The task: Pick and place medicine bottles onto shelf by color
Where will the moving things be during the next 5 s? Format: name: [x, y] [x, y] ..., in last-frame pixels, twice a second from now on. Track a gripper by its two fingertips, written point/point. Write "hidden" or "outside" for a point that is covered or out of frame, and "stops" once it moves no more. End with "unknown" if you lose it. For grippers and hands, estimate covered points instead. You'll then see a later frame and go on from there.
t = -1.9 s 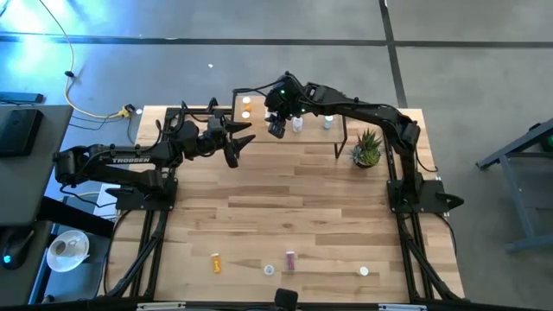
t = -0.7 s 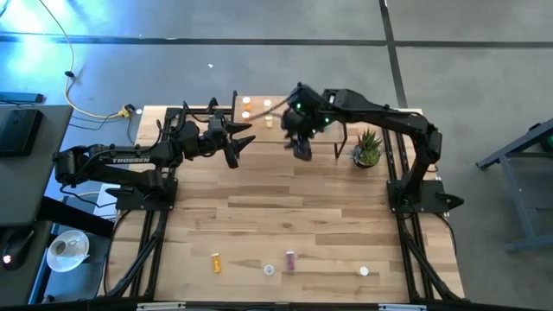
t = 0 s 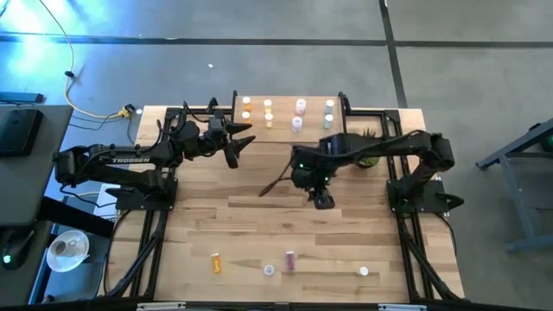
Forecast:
white medicine bottle: [269, 270] [269, 270] [269, 270] [269, 270] [269, 270] [269, 270] [269, 270] [269, 270] [269, 270] [269, 269] [267, 257]
robot's left gripper: [252, 126]/[256, 136] [252, 126]/[256, 136] [252, 126]/[256, 136] [252, 128]/[256, 138] [254, 146]/[257, 155] [255, 156]/[258, 166] [256, 163]/[258, 173] stops
robot's right gripper: [309, 200]/[306, 192] [305, 213]/[302, 205] [294, 222]/[290, 212] [290, 227]/[285, 214] [278, 251]/[271, 239] [276, 266]/[267, 255] [272, 276]/[263, 266] [272, 276]/[263, 266] [272, 279]/[263, 269] [271, 276]/[265, 269] [266, 267]/[261, 260]

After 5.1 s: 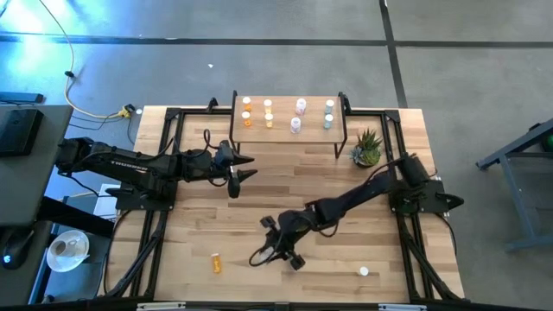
white medicine bottle: [267, 255] [274, 211] [281, 167] [288, 124] [285, 127] [284, 126] [287, 123] [288, 125] [300, 123] [313, 134] [307, 139]
robot's right gripper: [266, 263]/[261, 256] [267, 228]/[264, 220] [271, 164]/[272, 155] [278, 123]/[281, 116] [280, 127]/[282, 121] [279, 128]/[282, 122] [283, 125]/[286, 118] [284, 124]/[287, 118] [293, 124]/[297, 117] [310, 134]/[313, 128] [300, 140]/[303, 135]

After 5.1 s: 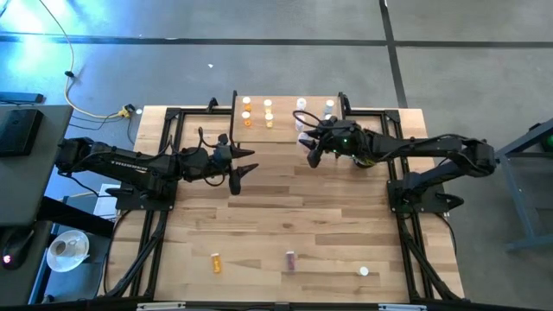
robot's left gripper: [255, 153]/[259, 164] [255, 153]/[259, 164] [255, 153]/[259, 164] [255, 153]/[259, 164] [255, 153]/[259, 164] [255, 153]/[259, 164] [255, 153]/[259, 164] [255, 153]/[259, 164] [255, 153]/[259, 165] [256, 160]/[259, 170] [249, 185]/[250, 194]
robot's right gripper: [299, 139]/[303, 134] [299, 131]/[303, 126] [300, 128]/[304, 123] [299, 128]/[302, 123] [295, 131]/[299, 126] [296, 130]/[300, 125] [296, 130]/[300, 125] [297, 131]/[302, 124] [298, 126]/[304, 118] [302, 151]/[305, 142] [305, 171]/[309, 160]

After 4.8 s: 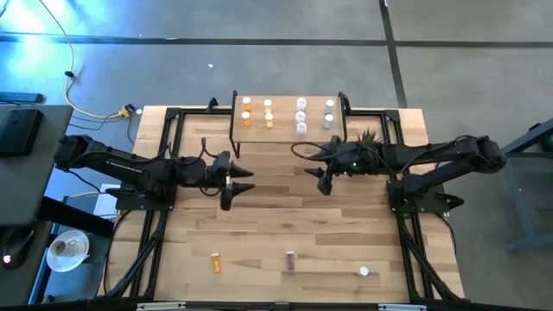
orange bottle with white cap: [216, 263] [216, 263] [216, 263] [216, 263] [216, 263] [216, 263] hidden hidden hidden hidden [259, 206]
robot's left gripper: [254, 175]/[255, 185] [240, 208]/[240, 215] [231, 234]/[226, 237] [224, 231]/[219, 238] [219, 240]/[223, 245] [211, 261]/[219, 266] [210, 262]/[219, 266] [207, 266]/[215, 271] [207, 263]/[211, 268] [219, 251]/[222, 255] [248, 218]/[250, 223]

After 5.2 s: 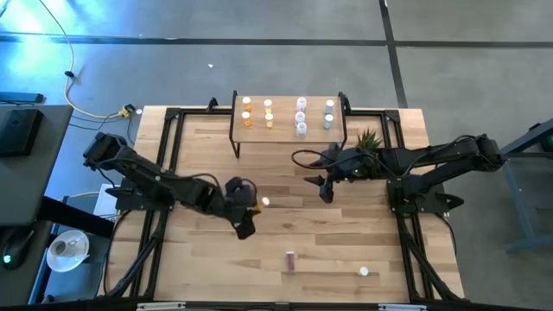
orange bottle with white cap: [259, 206] [271, 176] [279, 152] [280, 151] [279, 151] [279, 149] [279, 147] [279, 148] [280, 148] [278, 142] [268, 132]
robot's left gripper: [259, 205]/[260, 210] [271, 175]/[273, 181] [283, 149]/[284, 154] [282, 151]/[283, 156] [282, 151]/[283, 156] [282, 149]/[283, 155] [281, 146]/[282, 151] [281, 146]/[282, 152] [276, 144]/[279, 156] [252, 143]/[255, 154] [244, 154]/[248, 163]
robot's right gripper: [304, 178]/[306, 167] [294, 172]/[295, 159] [295, 147]/[295, 133] [287, 132]/[287, 119] [285, 145]/[285, 133] [281, 150]/[281, 139] [280, 149]/[280, 142] [281, 149]/[281, 143] [281, 150]/[281, 144] [277, 143]/[277, 137] [268, 129]/[269, 123]

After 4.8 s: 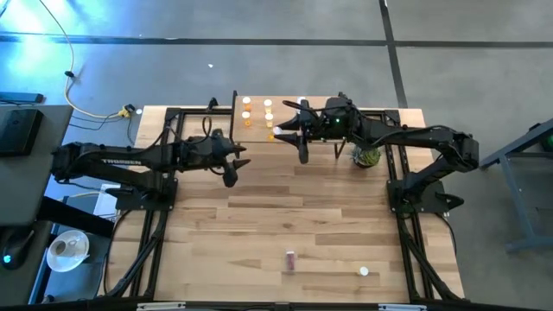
orange bottle with white cap: [275, 134] [258, 130] [249, 130] stops
robot's left gripper: [247, 149]/[250, 159] [241, 158]/[246, 167] [234, 160]/[239, 170] stops
robot's right gripper: [275, 135]/[275, 129] [257, 129]/[257, 123] [247, 130]/[248, 124] [244, 134]/[245, 129] [245, 134]/[246, 128] [245, 134]/[247, 125] [246, 130]/[248, 121] [266, 144]/[266, 134] [293, 174]/[292, 164] [321, 202]/[321, 192] [337, 230]/[335, 219]

